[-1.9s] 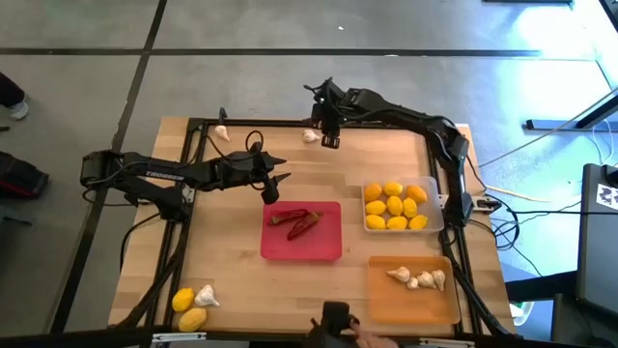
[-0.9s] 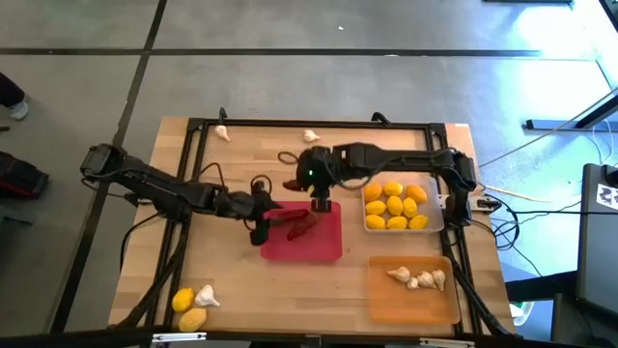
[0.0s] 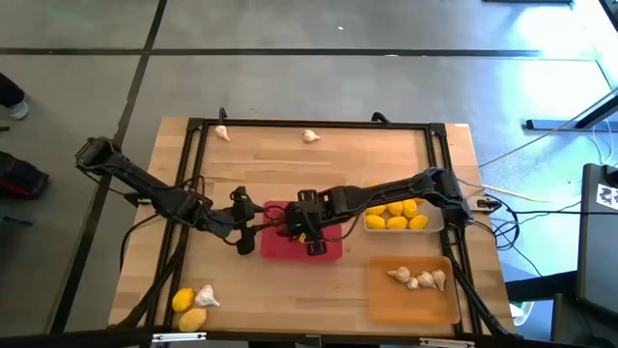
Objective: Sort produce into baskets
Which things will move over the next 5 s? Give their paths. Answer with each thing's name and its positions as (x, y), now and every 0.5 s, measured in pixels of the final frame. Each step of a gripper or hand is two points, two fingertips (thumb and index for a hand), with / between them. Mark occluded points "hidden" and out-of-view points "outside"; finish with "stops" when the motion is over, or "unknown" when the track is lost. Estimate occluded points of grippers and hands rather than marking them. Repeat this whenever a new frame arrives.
dark red chili pepper: (295, 231) (301, 237) (305, 238) stops
robot's left gripper: (269, 212)/(271, 225) (269, 212)/(271, 225) (270, 211)/(272, 224) (270, 209)/(272, 221) (270, 208)/(273, 221) (270, 208)/(273, 221) (270, 208)/(272, 221) (270, 209)/(273, 221) (270, 208)/(273, 221) (271, 202)/(274, 214) (271, 195)/(275, 207)
robot's right gripper: (302, 232)/(301, 222) (309, 241)/(307, 231) (312, 237)/(310, 228) (315, 238)/(313, 230) (315, 240)/(312, 227) (320, 234)/(317, 219) (331, 231)/(328, 214) (336, 204)/(339, 188) (337, 176)/(343, 163) (328, 170)/(335, 157) (323, 164)/(329, 151)

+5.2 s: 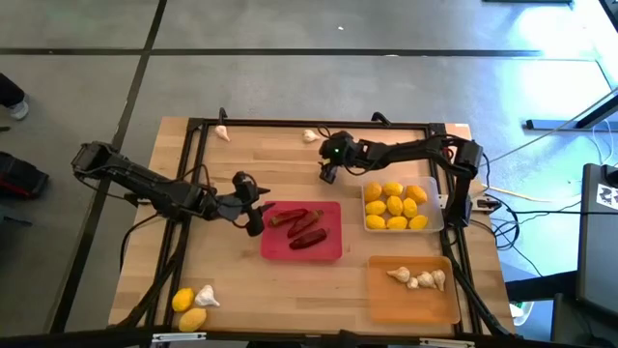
robot's left gripper: (271, 192)/(275, 204) (272, 180)/(277, 192) (274, 163)/(279, 175) (276, 159)/(281, 171) (276, 160)/(281, 171) stops
robot's right gripper: (320, 162)/(327, 150) (315, 144)/(322, 132) (307, 133)/(314, 122) (306, 136)/(314, 126) (305, 138)/(315, 127) (301, 140)/(312, 133) (305, 142)/(312, 138) (309, 141)/(315, 137) (313, 147)/(316, 141) (330, 164)/(333, 157) (351, 186)/(355, 177)

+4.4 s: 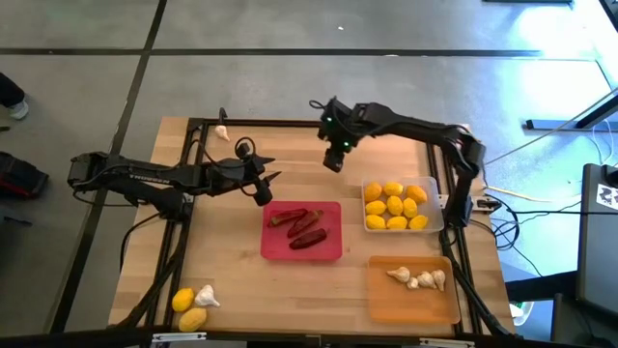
robot's left gripper: (276, 161)/(281, 172) (277, 164)/(281, 175) (278, 172)/(283, 184) (280, 183)/(283, 195) (281, 184)/(284, 196) (281, 184)/(284, 196) (280, 184)/(284, 196) (280, 182)/(284, 194) (262, 157)/(270, 167) (244, 150)/(254, 157) (226, 145)/(237, 148)
robot's right gripper: (326, 160)/(329, 153) (347, 179)/(351, 171) (366, 216)/(369, 207) (377, 248)/(381, 239) (394, 280)/(397, 270) (383, 276)/(387, 265) (377, 278)/(382, 262) (376, 272)/(382, 255) (370, 257)/(377, 240) stops

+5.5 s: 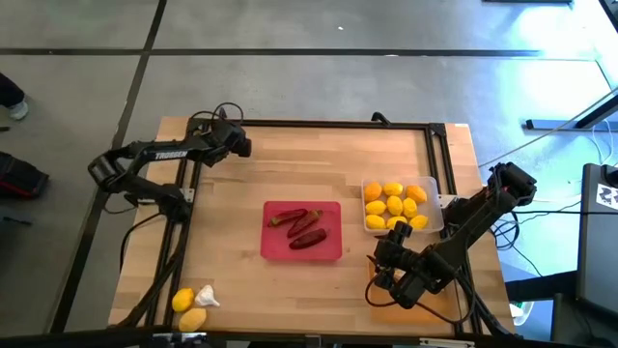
robot's left gripper: (223, 139)/(234, 141) (221, 137)/(232, 138) (225, 138)/(236, 139) (220, 131)/(231, 132) (223, 136)/(232, 138) (224, 139)/(231, 141) (224, 139)/(228, 140) (229, 143)/(229, 143) (231, 130)/(232, 130) (220, 121)/(230, 127) (215, 127)/(226, 134)

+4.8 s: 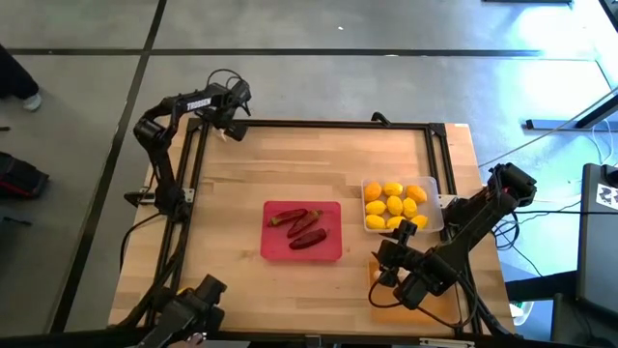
white garlic bulb: (220, 133) (221, 136) hidden hidden hidden (313, 169) (316, 178) (323, 189) (329, 196) (332, 200) (335, 200)
hand on the left: outside outside outside outside outside (28, 15)/(36, 18) (34, 36)/(42, 39) (47, 84)/(54, 87) (55, 148)/(57, 153) (60, 203)/(52, 212) (19, 172)/(17, 179)
robot's left gripper: (213, 126)/(224, 133) (216, 131)/(226, 137) (224, 130)/(230, 135) (248, 119)/(254, 126) (280, 129)/(285, 138) (310, 151)/(314, 161) (318, 175)/(320, 187) (323, 181)/(325, 193) (336, 194)/(337, 206) stops
robot's right gripper: (374, 252)/(381, 235) (374, 252)/(381, 235) (374, 252)/(381, 235) (375, 253)/(382, 236) (383, 237)/(391, 220) (374, 227)/(382, 210) (355, 223)/(360, 206) (329, 215)/(332, 199) (326, 212)/(328, 197) (327, 207)/(327, 206) (327, 208)/(327, 206)

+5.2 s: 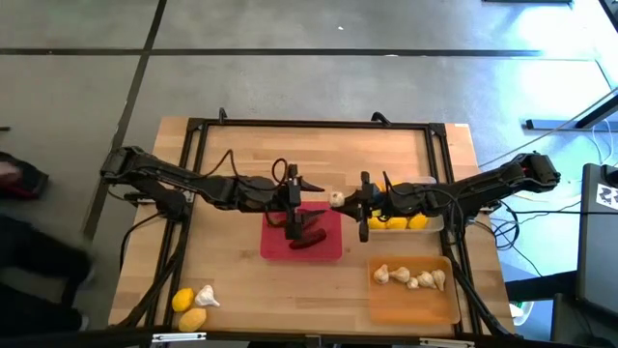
white garlic bulb: (337, 199) (362, 217) (386, 255) (397, 266) (407, 277) (412, 281) (412, 281) (412, 280) (412, 280) (412, 280) hidden
hand on the left: (19, 172)/(17, 179) (78, 150)/(81, 157) (127, 84)/(129, 92) (209, 71)/(208, 78) (291, 58)/(287, 64) (374, 55)/(371, 61) (459, 59)/(458, 66) (544, 64)/(546, 70) outside outside outside
robot's left gripper: (325, 191)/(326, 210) (309, 195)/(309, 213) (309, 195)/(309, 213) (309, 195)/(309, 213) (309, 195)/(309, 213) (309, 193)/(309, 211) (309, 193)/(309, 211) (308, 197)/(308, 215) (279, 226)/(277, 244) (246, 244)/(249, 260) (225, 269)/(232, 283)
robot's right gripper: (331, 206)/(331, 205) (358, 225)/(358, 224) (386, 264)/(386, 262) (408, 278)/(408, 276) (421, 270)/(421, 268) (420, 271)/(422, 265) (420, 273)/(423, 263) (387, 244)/(391, 234) (384, 233)/(389, 223) (381, 221)/(387, 211) (373, 210)/(380, 201)

